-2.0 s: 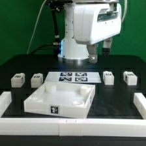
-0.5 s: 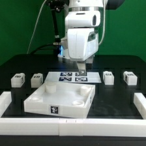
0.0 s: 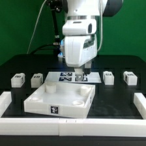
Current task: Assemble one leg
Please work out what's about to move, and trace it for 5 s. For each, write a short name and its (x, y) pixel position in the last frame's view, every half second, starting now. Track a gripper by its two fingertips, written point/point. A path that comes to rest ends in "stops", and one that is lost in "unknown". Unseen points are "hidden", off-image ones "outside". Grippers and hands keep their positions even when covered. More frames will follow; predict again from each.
white square tabletop: (62, 99) (62, 99) (61, 99) (58, 99) (62, 99) (77, 102) (91, 104) (106, 106) (109, 107) stops
gripper: (81, 79)/(87, 74) (66, 92)/(73, 86) (67, 91)/(70, 88) (68, 90)/(69, 89) (70, 90)/(70, 89) (78, 92)/(78, 92) (85, 94)/(85, 93) (102, 96)/(102, 96) (104, 97)/(103, 96) (105, 100)/(102, 93) (105, 101)/(102, 93)

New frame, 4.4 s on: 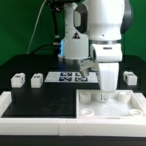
gripper: (104, 99)/(103, 94) (105, 101)/(102, 93) (105, 91)/(103, 84) (105, 77)/(106, 72) (100, 77)/(112, 73) (117, 73)/(136, 71) (121, 72)/(141, 70) (119, 72)/(138, 72) (119, 70)/(138, 70) (123, 74)/(141, 74) (121, 77)/(139, 77)

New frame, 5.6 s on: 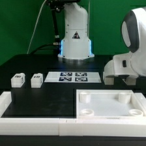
white table leg: (129, 78) (128, 73) (129, 57) (129, 62) (131, 62) (134, 63) (136, 68) (137, 76) (139, 85) (139, 92) (139, 96)
gripper: (125, 77)/(133, 77) (124, 74)/(132, 74) (125, 57)/(134, 56) (127, 62)/(136, 61) (126, 58)/(136, 57) (127, 60)/(136, 59) (129, 65)/(140, 64) (128, 66)/(139, 65) (132, 79)/(144, 77) (133, 90)/(145, 88) (132, 93)/(143, 92)

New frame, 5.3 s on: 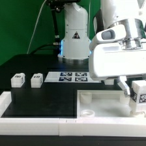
gripper: (132, 96)/(144, 95) (128, 98)/outside (126, 98)/outside (130, 84)/outside (131, 89)/outside (128, 91)/outside (127, 95)/outside (133, 95)/outside (133, 95)/outside (133, 93)/(145, 96) (134, 92)/(144, 96)

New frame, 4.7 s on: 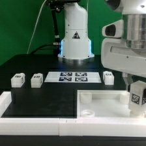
gripper: (134, 93)/(145, 96) (130, 91)/outside (127, 93)/outside (125, 94)/outside (132, 94)/(145, 92) (132, 93)/(145, 95) (132, 92)/(142, 96) (128, 90)/outside (126, 91)/outside (124, 93)/outside (131, 92)/(145, 92)

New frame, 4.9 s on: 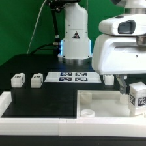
gripper: (127, 93)/outside (133, 91)/outside (133, 89)/(144, 94) (132, 89)/(140, 94) (125, 88)/outside (127, 91)/outside (128, 91)/outside (134, 91)/outside (136, 92)/outside (132, 92)/outside (130, 90)/(139, 94)

